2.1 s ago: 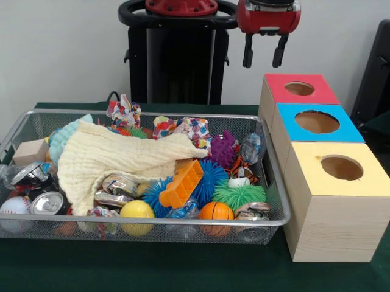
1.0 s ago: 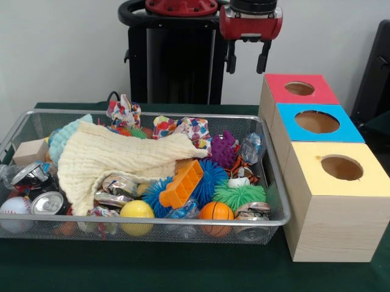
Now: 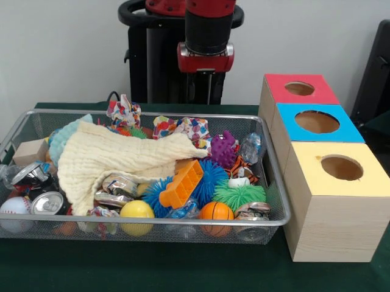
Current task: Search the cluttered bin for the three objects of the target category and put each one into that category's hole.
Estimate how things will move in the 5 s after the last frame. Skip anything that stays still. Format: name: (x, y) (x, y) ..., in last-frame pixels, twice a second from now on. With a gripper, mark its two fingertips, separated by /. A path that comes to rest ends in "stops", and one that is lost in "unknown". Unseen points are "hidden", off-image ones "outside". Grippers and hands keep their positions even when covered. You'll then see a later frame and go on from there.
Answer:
robot gripper: (190, 101)/(217, 101) (184, 111)/(210, 111) (183, 117)/(208, 116) (183, 117)/(208, 116) (183, 117)/(208, 116) (183, 117)/(209, 115) (183, 113)/(209, 112) (181, 111)/(207, 109) (181, 116)/(208, 114) (182, 124)/(210, 122) (184, 130)/(210, 128)

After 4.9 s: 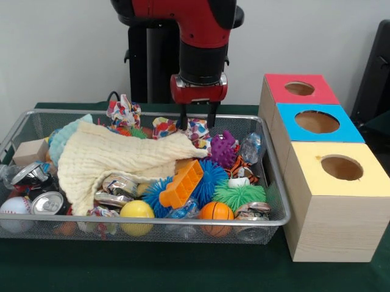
robot gripper: (183, 130)/(210, 128) (185, 131)/(212, 129) (184, 132)/(211, 130) (177, 132)/(204, 131) (171, 133)/(198, 133) (168, 134)/(194, 135) (168, 136)/(194, 138) (168, 137)/(193, 139) (168, 137)/(192, 139) (176, 137)/(186, 138) (176, 137)/(185, 138)

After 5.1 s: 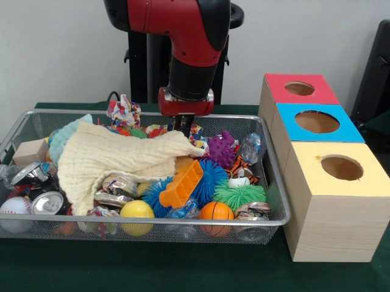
crumpled polka-dot paper: (180, 136) (180, 137) (180, 136) (179, 133) (181, 131) (189, 130) (196, 128) (200, 125) (204, 122) (208, 121) (213, 121)
robot gripper: (176, 137)/(185, 138) (176, 137)/(185, 138) (176, 137)/(185, 137) (175, 133)/(184, 133) (176, 130)/(185, 131) (185, 130)/(194, 130) (191, 128)/(201, 129) (196, 125)/(206, 126) (202, 120)/(212, 121) (208, 118)/(219, 118) (213, 117)/(224, 117)

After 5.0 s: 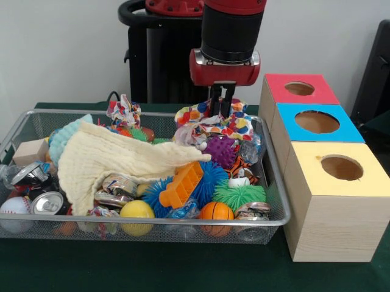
crumpled polka-dot paper: (213, 121) (223, 119) (238, 112) (256, 110) (281, 110) (308, 113) (324, 120) (324, 130) (323, 137) (328, 141) (334, 143)
robot gripper: (213, 117)/(224, 117) (223, 113)/(234, 114) (238, 107)/(250, 108) (256, 104)/(268, 105) (279, 103)/(291, 104) (305, 107)/(318, 107) (320, 114)/(333, 114) (321, 123)/(333, 123) (320, 131)/(333, 130) (324, 136)/(337, 134) (330, 138)/(342, 136)

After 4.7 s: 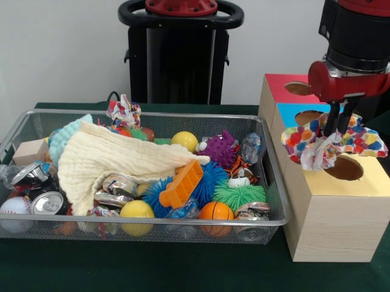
crumpled polka-dot paper: (332, 141) (335, 144) (337, 152) (340, 158) (349, 162) (351, 162) (352, 162) (350, 165) (346, 167) stops
robot gripper: (328, 136)/(341, 134) (331, 139)/(343, 137) (330, 147)/(343, 144) (333, 154)/(346, 151) (345, 159)/(358, 156) (346, 161)/(359, 159) (347, 161)/(360, 159) (344, 164)/(357, 162) (335, 167)/(349, 164) stops

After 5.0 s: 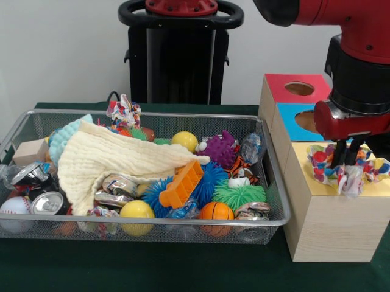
robot gripper: (335, 169)/(349, 166) (335, 170)/(348, 168) (335, 171)/(349, 169) (336, 173)/(350, 172) (335, 177)/(348, 175) (332, 182)/(345, 180) (329, 185)/(342, 184) (327, 186)/(341, 184) (328, 185)/(341, 183) (327, 184)/(346, 182) (332, 179)/(352, 176)

